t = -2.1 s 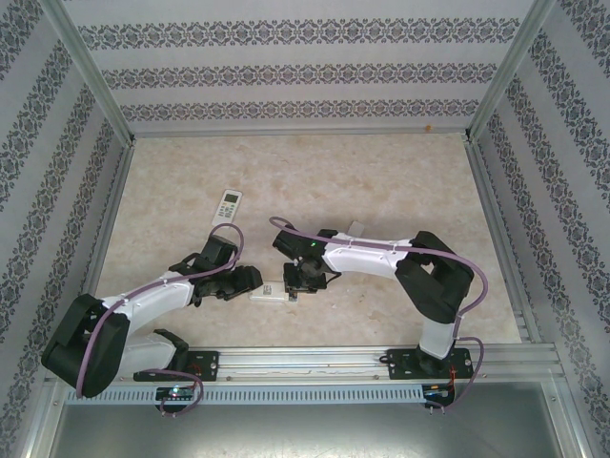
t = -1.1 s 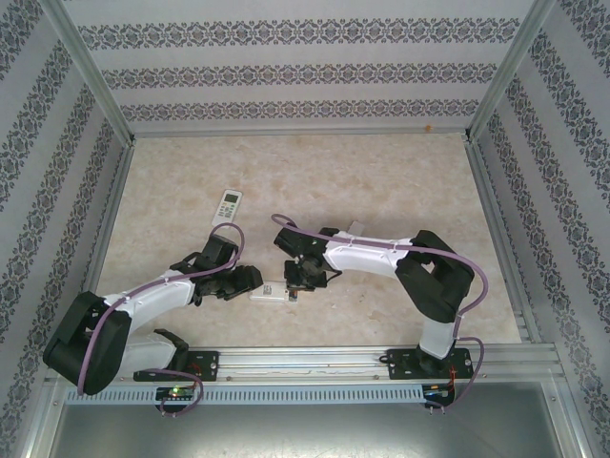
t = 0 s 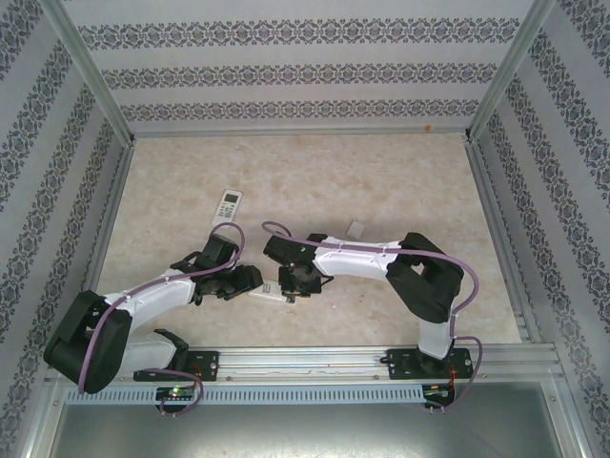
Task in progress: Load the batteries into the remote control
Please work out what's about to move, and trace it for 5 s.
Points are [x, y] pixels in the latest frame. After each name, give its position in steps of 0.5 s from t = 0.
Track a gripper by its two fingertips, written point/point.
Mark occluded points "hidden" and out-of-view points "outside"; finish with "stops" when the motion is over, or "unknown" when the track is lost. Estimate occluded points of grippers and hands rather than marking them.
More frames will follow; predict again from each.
robot's left gripper: [246, 288]/[260, 282] [246, 289]/[260, 283] [246, 289]/[260, 283] [246, 289]/[260, 283] [246, 289]/[260, 283] [246, 289]/[260, 283] [245, 288]/[263, 281] [235, 277]/[258, 270] [234, 280]/[257, 273] [234, 281]/[257, 275] [230, 276]/[254, 268]
robot's right gripper: [291, 294]/[296, 294] [288, 294]/[295, 295] [294, 290]/[298, 290] [293, 289]/[297, 290] [292, 291]/[296, 292] [292, 298]/[295, 298] [290, 283]/[298, 281] [333, 236]/[359, 220] [348, 238]/[369, 218] [345, 236]/[357, 226] [307, 249]/[320, 239]

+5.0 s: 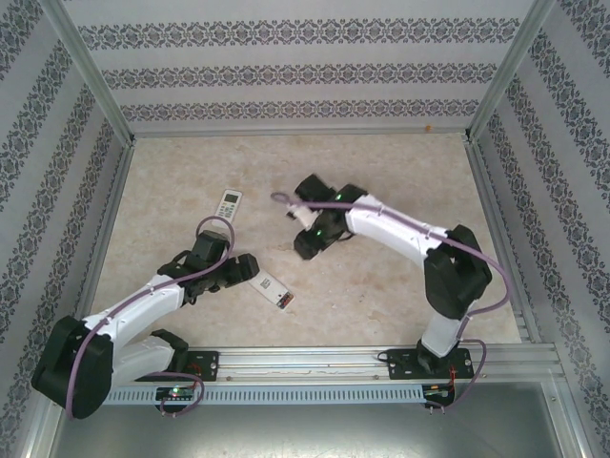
white remote control with battery compartment: [273, 289] [272, 289] [271, 289] [269, 290] [269, 290] [271, 288] [270, 289] [269, 288] [268, 286] [267, 284] [261, 272]
robot's left gripper: [230, 276]/[254, 267] [215, 266]/[238, 252] [216, 267]/[239, 252] [217, 271]/[240, 255] [219, 274]/[241, 259] [229, 273]/[249, 260] [228, 271]/[249, 259] [237, 280]/[255, 270] [231, 270]/[253, 259] [224, 273]/[247, 255] [247, 264]/[257, 253]
robot's right gripper: [305, 251]/[319, 240] [274, 293]/[290, 283] [274, 297]/[291, 285] [274, 304]/[292, 291] [269, 304]/[291, 288] [284, 297]/[301, 290] [282, 301]/[298, 294] [279, 298]/[293, 292] [272, 292]/[297, 282] [271, 299]/[287, 287] [259, 280]/[272, 277]

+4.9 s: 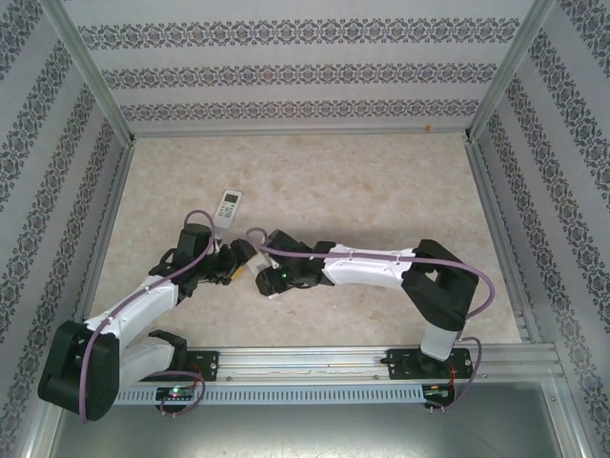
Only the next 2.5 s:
white remote control with battery compartment: [263, 276] [254, 258] [245, 216] hidden hidden [251, 213]
robot's left gripper: [243, 266]/[256, 252] [249, 259]/[251, 257] [235, 198]/[239, 198] [250, 198]/[253, 200] [257, 202]/[265, 206] [221, 197]/[258, 198]
robot's right gripper: [263, 285]/[276, 280] [248, 276]/[269, 276] [295, 241]/[320, 246] [325, 244]/[350, 250] [347, 238]/[373, 247] [400, 210]/[434, 217]

